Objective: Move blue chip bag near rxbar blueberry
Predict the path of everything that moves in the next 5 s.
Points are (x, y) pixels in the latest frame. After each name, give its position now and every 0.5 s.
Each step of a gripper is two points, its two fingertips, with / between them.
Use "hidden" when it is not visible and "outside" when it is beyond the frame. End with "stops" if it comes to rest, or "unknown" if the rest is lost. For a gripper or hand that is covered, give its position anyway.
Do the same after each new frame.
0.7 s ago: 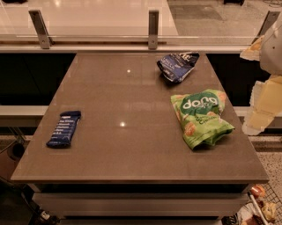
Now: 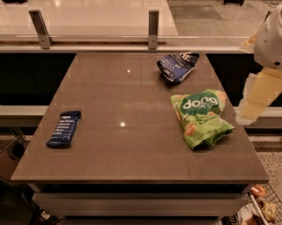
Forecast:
blue chip bag: (178, 66) (178, 66) (178, 66) (178, 66) (178, 66) (178, 66) (178, 66) (176, 67) (173, 68) (171, 68) (169, 67)
robot gripper: (241, 122)/(240, 47) (214, 99)/(225, 38) (199, 89)/(214, 38) (190, 86)/(204, 42) (181, 83)/(194, 46) (171, 82)/(183, 48) (160, 80)/(173, 51) (158, 81)/(169, 54) (157, 81)/(168, 57) (159, 79)/(167, 61) (162, 74)/(166, 66)

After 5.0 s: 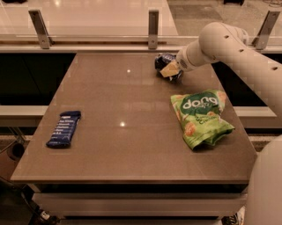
blue chip bag: (169, 67) (170, 66) (174, 64) (172, 59) (162, 60) (147, 65) (133, 76) (122, 90) (113, 101) (109, 107) (107, 107)
robot gripper: (162, 74)/(166, 66) (163, 74)/(166, 66) (167, 72)/(171, 64) (166, 67)/(170, 59) (157, 69)/(160, 60) (143, 75)/(146, 66) (131, 87)/(133, 77) (120, 103)/(122, 92) (112, 114)/(114, 103) (107, 121)/(109, 109) (106, 120)/(108, 108)

